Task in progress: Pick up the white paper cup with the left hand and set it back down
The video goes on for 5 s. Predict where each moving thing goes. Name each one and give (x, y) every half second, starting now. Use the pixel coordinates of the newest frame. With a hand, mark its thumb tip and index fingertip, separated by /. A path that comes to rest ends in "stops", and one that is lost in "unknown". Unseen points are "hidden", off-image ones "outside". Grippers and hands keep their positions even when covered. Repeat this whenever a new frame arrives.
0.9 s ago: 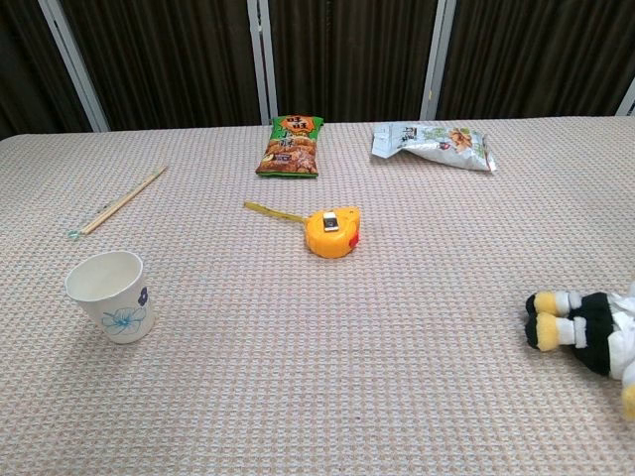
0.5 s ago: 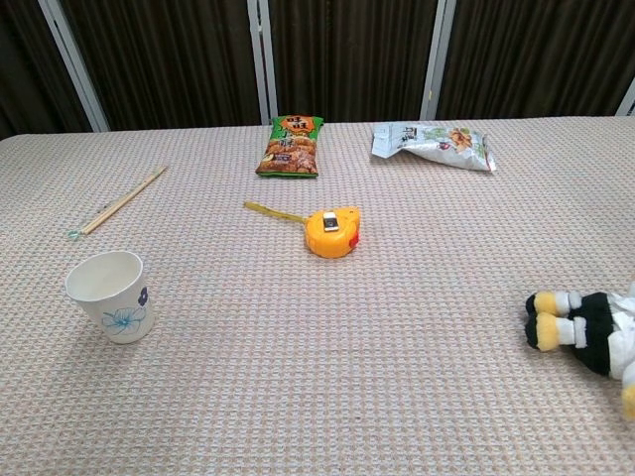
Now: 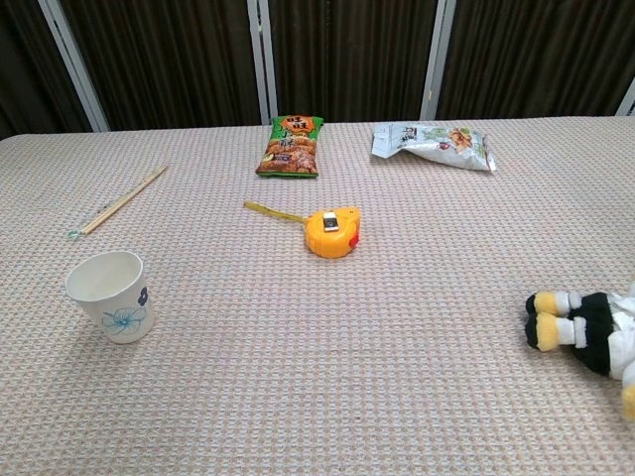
white paper cup with flower print: (113, 297) (113, 297) (128, 289) (156, 260) (153, 266) (136, 281) (132, 286) (135, 287) (162, 274) (192, 268) (168, 282)
left five-fingered robot hand: outside (42, 315)/(84, 224) (113, 297)/(134, 249) (144, 266)/(146, 227) (138, 282)/(149, 232) (121, 296)/(150, 222) (133, 305)/(163, 240) (150, 311)/(171, 265) (183, 291)/(192, 246) (206, 279)/(205, 226) (163, 302)/(170, 225)

